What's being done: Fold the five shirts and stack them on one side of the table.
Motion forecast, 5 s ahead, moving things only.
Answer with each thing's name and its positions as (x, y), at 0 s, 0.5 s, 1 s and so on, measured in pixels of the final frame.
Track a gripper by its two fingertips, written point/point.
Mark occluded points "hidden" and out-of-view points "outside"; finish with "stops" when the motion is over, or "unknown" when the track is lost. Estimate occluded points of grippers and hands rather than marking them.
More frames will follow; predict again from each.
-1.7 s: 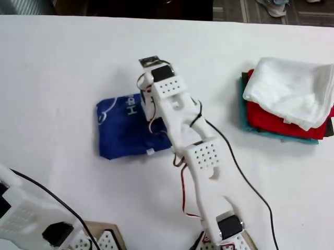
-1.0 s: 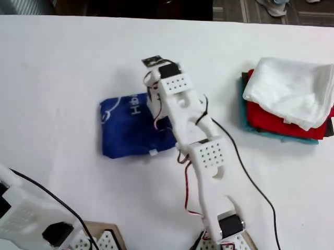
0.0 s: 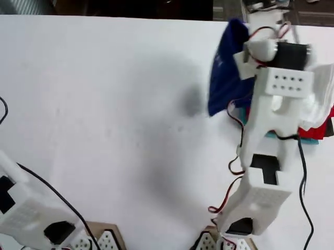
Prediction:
blue shirt with white lettering: (242, 70) (262, 73) (282, 76) (294, 78) (292, 83) (292, 87) (296, 88) (296, 89) stops
right gripper: (249, 63)/(255, 63) (278, 67)/(283, 67) (306, 71)/(311, 72) (323, 73)/(328, 74) (311, 68)/(322, 72) (310, 70)/(323, 74) (322, 77)/(331, 80) (318, 79)/(325, 81) (300, 76)/(306, 78) (280, 65)/(286, 67) (298, 72)/(304, 74)

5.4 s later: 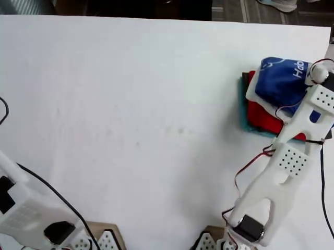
left gripper: outside outside outside outside outside (79, 170)/(73, 169) (85, 174)/(79, 173) (98, 178)/(92, 176) (101, 178)/(96, 177) stops
right gripper: (312, 81)/(318, 83) (313, 72)/(319, 74) (303, 69)/(309, 71) (292, 66)/(298, 68) (271, 90)/(277, 91) (234, 155)/(240, 154) (229, 173)/(234, 173) (227, 179)/(233, 179) stops

